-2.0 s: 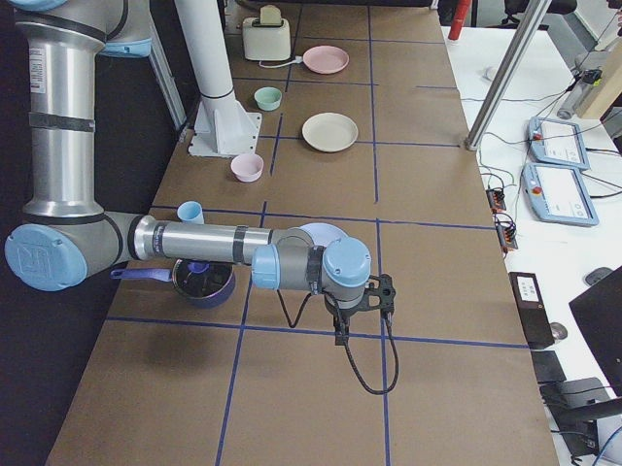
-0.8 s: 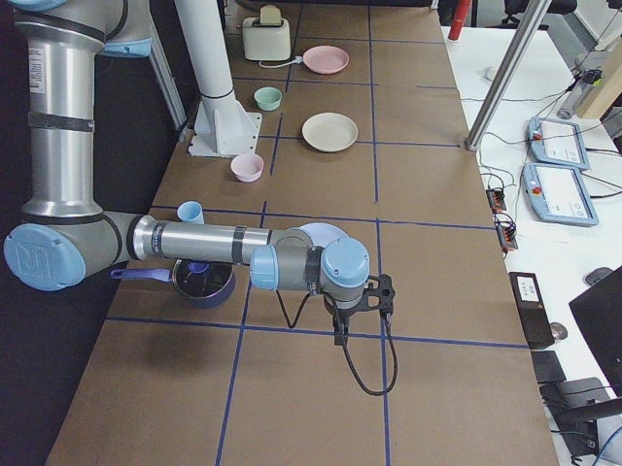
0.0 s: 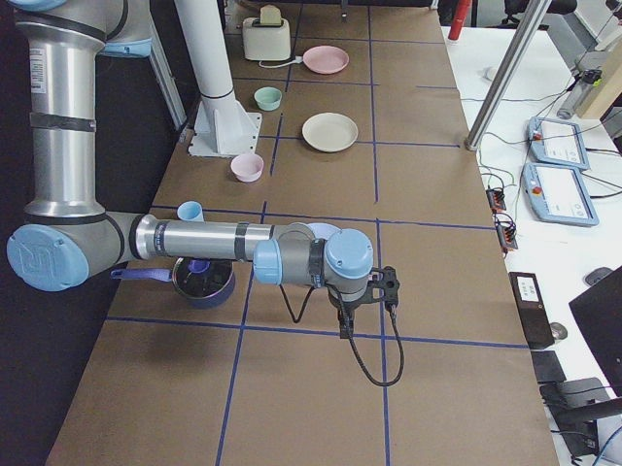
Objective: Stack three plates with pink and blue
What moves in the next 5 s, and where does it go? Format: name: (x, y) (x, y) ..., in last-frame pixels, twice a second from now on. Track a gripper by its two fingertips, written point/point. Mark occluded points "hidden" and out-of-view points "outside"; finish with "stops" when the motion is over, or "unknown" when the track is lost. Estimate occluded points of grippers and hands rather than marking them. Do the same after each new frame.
pink plate: (326, 59) (326, 59) (326, 59) (326, 59) (327, 58) (333, 57) (354, 69) (346, 91) (337, 113) (330, 130) (330, 130)
left gripper: (344, 18)/(344, 16) (338, 36)/(338, 32) (333, 50)/(333, 46) (331, 51)/(331, 47) (329, 48)/(329, 45) (331, 46)/(331, 43) (346, 56)/(345, 53) (337, 76)/(335, 72) (328, 96)/(326, 91) (323, 108)/(319, 103) (330, 94)/(322, 90)
right gripper: (346, 339)/(346, 332) (347, 338)/(347, 331) (347, 337)/(347, 330) (347, 333)/(347, 327) (347, 330)/(347, 323) (349, 326)/(349, 319) (353, 320)/(353, 313) (349, 305)/(349, 298) (345, 291)/(346, 283) (339, 282)/(340, 273) (328, 290)/(329, 280)

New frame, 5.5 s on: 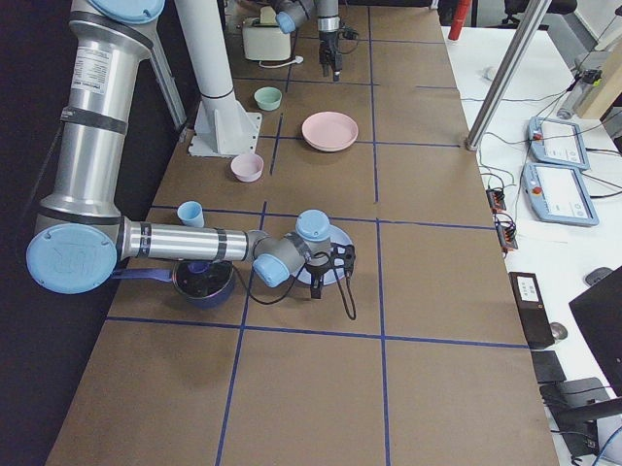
blue plate: (323, 254) (323, 254) (323, 254) (336, 229) (353, 194) (352, 169) (345, 147) (337, 125) (333, 121) (331, 125) (329, 128)
left gripper: (336, 81)/(326, 76) (340, 67)/(330, 62) (344, 54)/(335, 47) outside outside outside outside outside outside outside outside
right gripper: (316, 299)/(317, 287) (315, 296)/(316, 287) (313, 294)/(314, 286) (323, 269)/(324, 262) (338, 236)/(339, 230) (338, 205)/(339, 200) (333, 175)/(334, 170) (329, 145)/(329, 140) (330, 140)/(330, 134) (335, 149)/(334, 143) (346, 165)/(345, 158)

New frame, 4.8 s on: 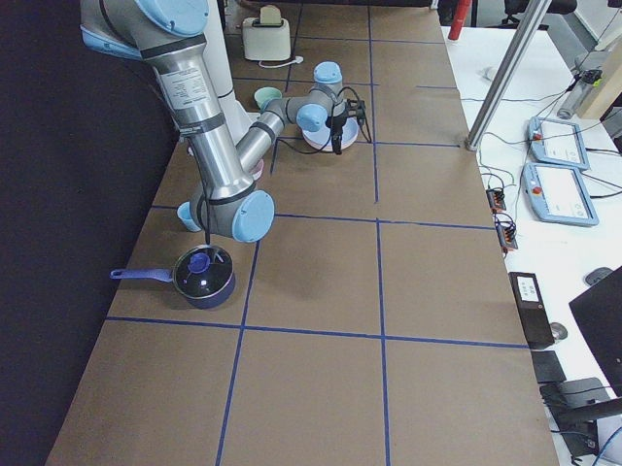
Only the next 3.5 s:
right gripper: (337, 154)/(336, 148) (360, 183)/(359, 176) (357, 236)/(356, 229) (349, 293)/(348, 286) (341, 348)/(341, 341) stops

